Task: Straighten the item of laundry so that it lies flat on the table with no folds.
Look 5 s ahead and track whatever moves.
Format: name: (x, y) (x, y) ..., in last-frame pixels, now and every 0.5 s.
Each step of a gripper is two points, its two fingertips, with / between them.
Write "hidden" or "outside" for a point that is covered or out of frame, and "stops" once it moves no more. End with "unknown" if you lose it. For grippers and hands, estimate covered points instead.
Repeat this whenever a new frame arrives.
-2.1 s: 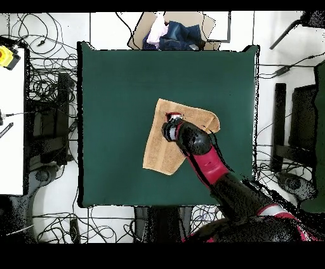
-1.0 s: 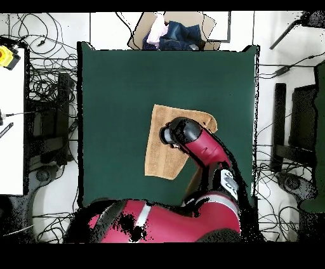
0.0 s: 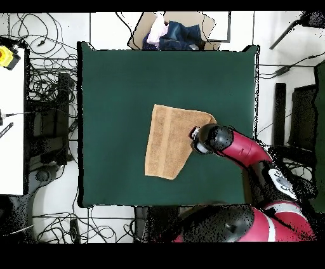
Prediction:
gripper: (193, 136)/(200, 141) (187, 127)/(194, 131) (187, 125)/(194, 129) (189, 127)/(195, 132) (187, 125)/(194, 130) (186, 126)/(193, 130) (197, 127)/(204, 131) (214, 122)/(222, 126) (222, 119)/(231, 123) (222, 115)/(231, 118) (219, 116)/(227, 120)

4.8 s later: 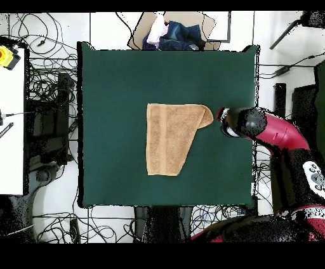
gripper: (221, 114)/(229, 118) (217, 119)/(224, 123) (207, 129)/(214, 133) (201, 132)/(208, 137) (195, 136)/(202, 141) (186, 138)/(192, 144) (184, 141)/(189, 147) (192, 130)/(199, 136) (196, 120)/(203, 125) (196, 123)/(204, 127) (197, 123)/(205, 127)

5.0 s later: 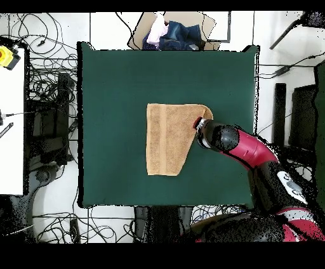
gripper: (198, 123)/(205, 127) (206, 124)/(213, 129) (213, 123)/(220, 128) (217, 120)/(223, 125) (216, 120)/(223, 125) (213, 120)/(220, 125) (210, 122)/(216, 128) (205, 121)/(211, 127) (201, 121)/(207, 127) stops

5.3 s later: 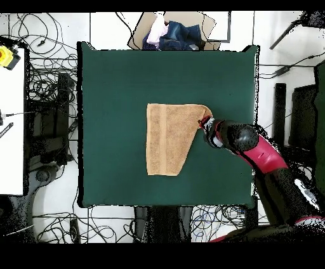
gripper: (199, 122)/(205, 128) (201, 121)/(207, 126) (202, 120)/(209, 125) (208, 118)/(214, 123) (215, 117)/(220, 122) (213, 117)/(219, 122) (212, 116)/(218, 120) (211, 116)/(218, 120) (212, 116)/(212, 116) (213, 112)/(213, 112) (221, 108)/(221, 108)

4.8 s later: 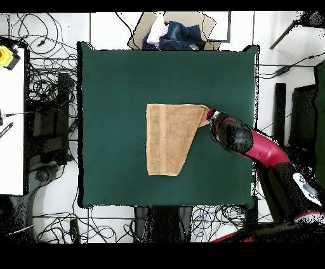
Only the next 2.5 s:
gripper: (214, 111)/(214, 111) (225, 106)/(225, 106) (229, 104)/(231, 105) (230, 95)/(237, 99) (230, 95)/(237, 99) (220, 101)/(227, 105)

